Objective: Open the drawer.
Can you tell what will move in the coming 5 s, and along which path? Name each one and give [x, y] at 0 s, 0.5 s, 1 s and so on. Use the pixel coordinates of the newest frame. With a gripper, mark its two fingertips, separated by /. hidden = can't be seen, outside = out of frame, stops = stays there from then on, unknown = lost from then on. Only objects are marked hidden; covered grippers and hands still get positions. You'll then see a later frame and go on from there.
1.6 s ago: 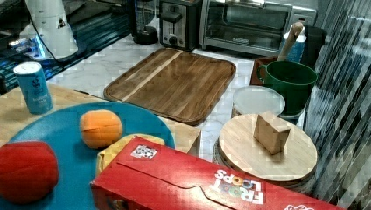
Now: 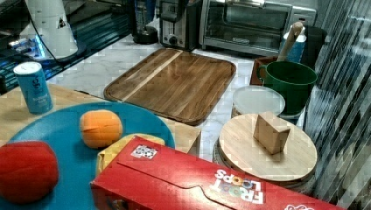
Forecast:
wooden drawer with black handle: [97, 137] [97, 137] [97, 137] [97, 137] [97, 137] [97, 137] [97, 137] [97, 137] [97, 137] [101, 133] [114, 121]
robot gripper: [150, 22]/[179, 17] [132, 34]/[164, 28] [115, 46]/[148, 38] [120, 61]/[152, 52] [125, 76]/[155, 65] [127, 90]/[156, 78] [119, 101]/[148, 90] [112, 111]/[141, 103] [111, 115]/[144, 108] [121, 112]/[155, 106] [142, 102]/[172, 97]

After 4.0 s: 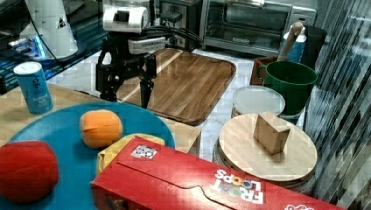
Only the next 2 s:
wooden drawer with black handle: [97, 137] [101, 133] [114, 121] [133, 105] [145, 95]
robot gripper: [111, 115]/[144, 108] [121, 112]/[155, 106] [142, 102]/[172, 97] [164, 87]/[188, 84] [175, 77]/[196, 74]

